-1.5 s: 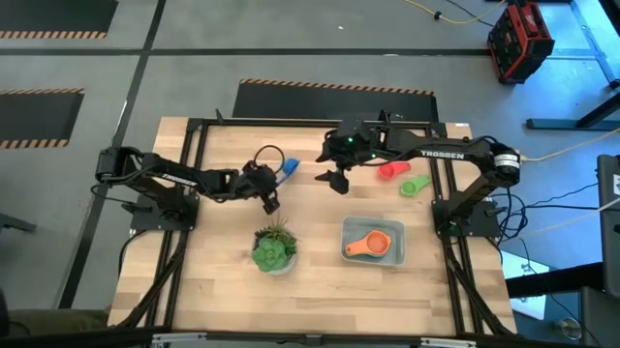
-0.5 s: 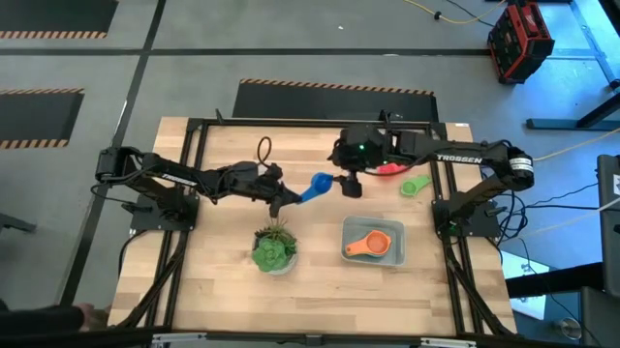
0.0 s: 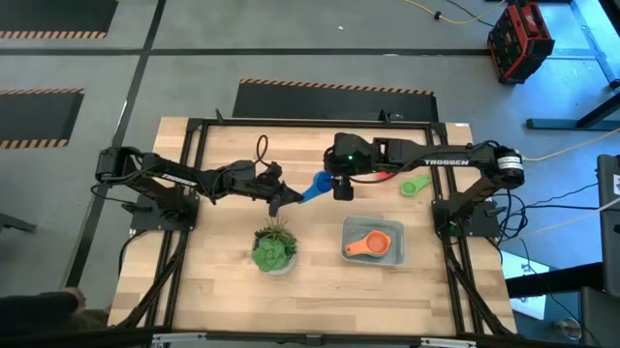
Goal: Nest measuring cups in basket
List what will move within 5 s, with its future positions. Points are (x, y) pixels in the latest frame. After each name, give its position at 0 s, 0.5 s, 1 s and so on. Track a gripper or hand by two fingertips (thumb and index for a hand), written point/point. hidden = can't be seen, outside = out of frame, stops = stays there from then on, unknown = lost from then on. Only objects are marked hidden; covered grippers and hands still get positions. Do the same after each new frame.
blue measuring cup: (318, 186) (318, 185) (319, 185) (332, 200) (348, 219) (363, 241) (366, 246) stops
robot's right gripper: (324, 180)/(324, 162) (323, 175)/(323, 168) (323, 172)/(323, 171) (329, 172)/(329, 171) (358, 200)/(358, 199) (383, 232)/(384, 231) (382, 236)/(382, 235) (383, 235)/(383, 234) (380, 234)/(383, 229) (380, 233)/(383, 227) (385, 198)/(389, 192)

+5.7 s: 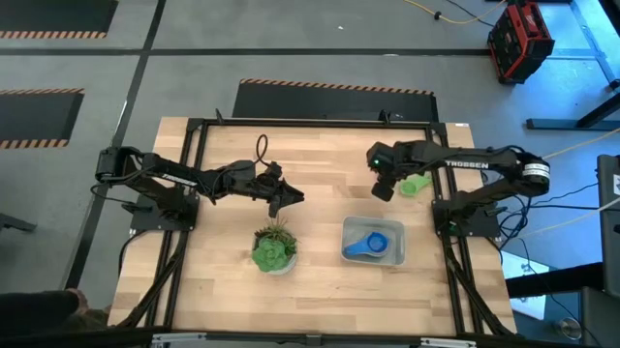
red measuring cup: hidden hidden hidden hidden hidden hidden (358, 166) (344, 177) (331, 185) (325, 187) (319, 189)
human hand: (87, 302)/(84, 311) (86, 300)/(83, 310) (86, 300)/(83, 310) (86, 300)/(84, 311) (88, 302)/(84, 313) (90, 306)/(86, 316) stops
robot's left gripper: (304, 195)/(304, 199) (304, 195)/(304, 199) (304, 195)/(304, 199) (304, 195)/(305, 199) (304, 195)/(304, 199) (304, 195)/(305, 199) (304, 193)/(305, 197) (305, 190)/(306, 193) (305, 187)/(306, 187) (306, 176)/(307, 176) (305, 171)/(306, 170)
robot's right gripper: (382, 178)/(385, 172) (384, 179)/(387, 173) (381, 176)/(384, 171) (383, 175)/(386, 169) (381, 173)/(384, 168) (382, 171)/(383, 171) (368, 170)/(368, 169) (346, 189)/(346, 189) (333, 202)/(333, 202) (331, 201)/(331, 201) (328, 203)/(328, 203)

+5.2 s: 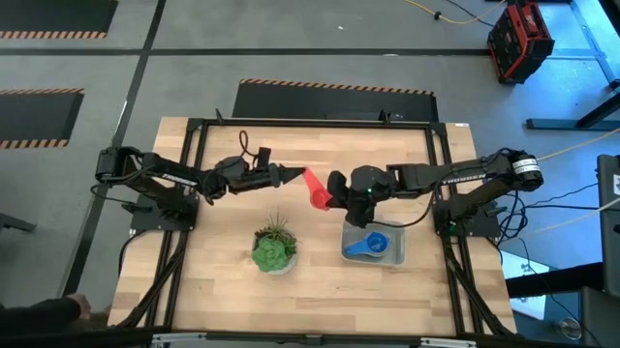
red measuring cup: (317, 189) (317, 189) (317, 189) (316, 189) (315, 187) (313, 182) (311, 176) (310, 171) (309, 169) stops
human hand: (90, 309)/(88, 319) (72, 298)/(69, 308) (53, 286)/(50, 296) (56, 275)/(50, 287) (75, 268)/(65, 281) (89, 269)/(79, 282) (95, 278)/(88, 288) (99, 283)/(93, 291) (89, 272)/(84, 280) (79, 260)/(75, 270) (68, 276)/(76, 284)
robot's left gripper: (305, 169)/(306, 169) (306, 171)/(306, 171) (306, 172)/(306, 172) (306, 173)/(306, 173) (306, 173)/(306, 173) (304, 166)/(304, 166) (303, 170)/(303, 170) (297, 163)/(297, 163) stops
robot's right gripper: (327, 205)/(327, 205) (327, 206)/(327, 206) (328, 206)/(327, 206) (329, 208)/(324, 204) (333, 214)/(328, 209) (357, 211)/(353, 203) (365, 175)/(369, 168) (341, 172)/(344, 166) (326, 171)/(329, 165) (319, 169)/(322, 164) (320, 165)/(320, 164)

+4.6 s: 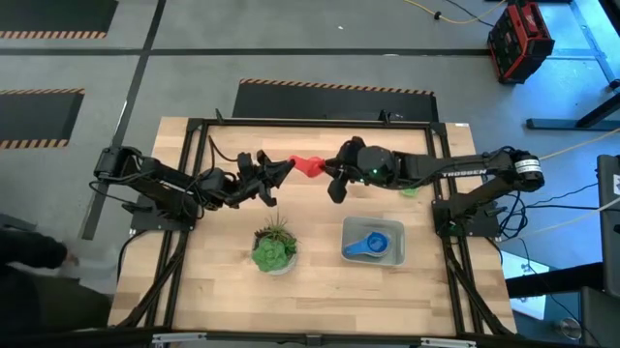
red measuring cup: (308, 166) (308, 166) (325, 183) (345, 203) (366, 224) (372, 244) stops
human hand: (77, 258)/(74, 268) (66, 280)/(77, 288) (67, 287)/(76, 297) (71, 291)/(73, 304) (75, 294)/(71, 311) (78, 293)/(73, 310) (77, 283)/(74, 298) (79, 270)/(77, 281) outside outside outside
robot's left gripper: (295, 161)/(295, 161) (296, 164)/(296, 164) (295, 163)/(296, 166) (299, 166)/(300, 171) (300, 169)/(302, 173) stops
robot's right gripper: (319, 168)/(321, 164) (320, 165)/(320, 165) (323, 163)/(323, 163) (353, 159)/(353, 159) (383, 216)/(383, 216) (387, 240)/(387, 240) (385, 241)/(385, 240) (384, 234)/(384, 234) (383, 233)/(384, 231) (382, 233)/(384, 228) (386, 227)/(388, 222)

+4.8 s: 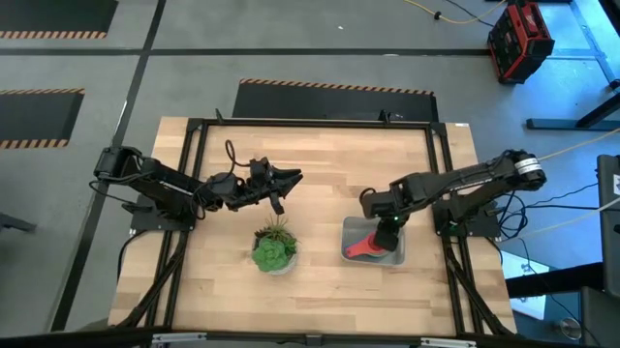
human hand: outside outside outside outside (49, 268)/(45, 281) (52, 300)/(42, 316) (49, 324)/(39, 333) (36, 324)/(28, 334) outside (46, 298)/(61, 290) outside
robot's right gripper: (384, 233)/(385, 228) (399, 203)/(401, 199) (408, 189)/(411, 185) (410, 188)/(414, 184) (406, 187)/(410, 184) (402, 189)/(406, 187) stops

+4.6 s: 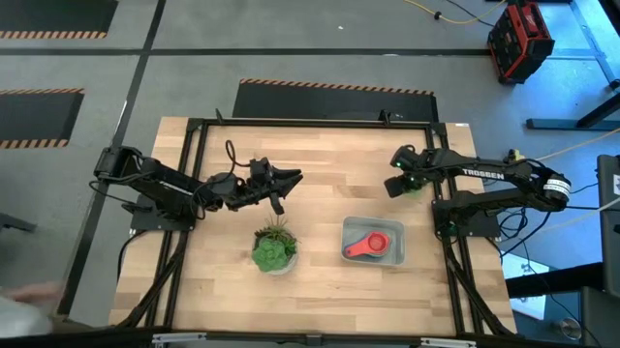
green measuring cup: (415, 186) hidden hidden hidden hidden hidden hidden hidden (357, 207) (362, 235) (364, 238)
robot's right gripper: (402, 186)/(407, 184) (401, 185)/(405, 184) (401, 191)/(405, 190) (399, 191)/(404, 190) (401, 190)/(401, 190) (390, 179)/(391, 179) (371, 160)/(371, 160) (362, 184)/(362, 184) (363, 218)/(363, 217) (383, 251)/(383, 251) (384, 248)/(383, 248)

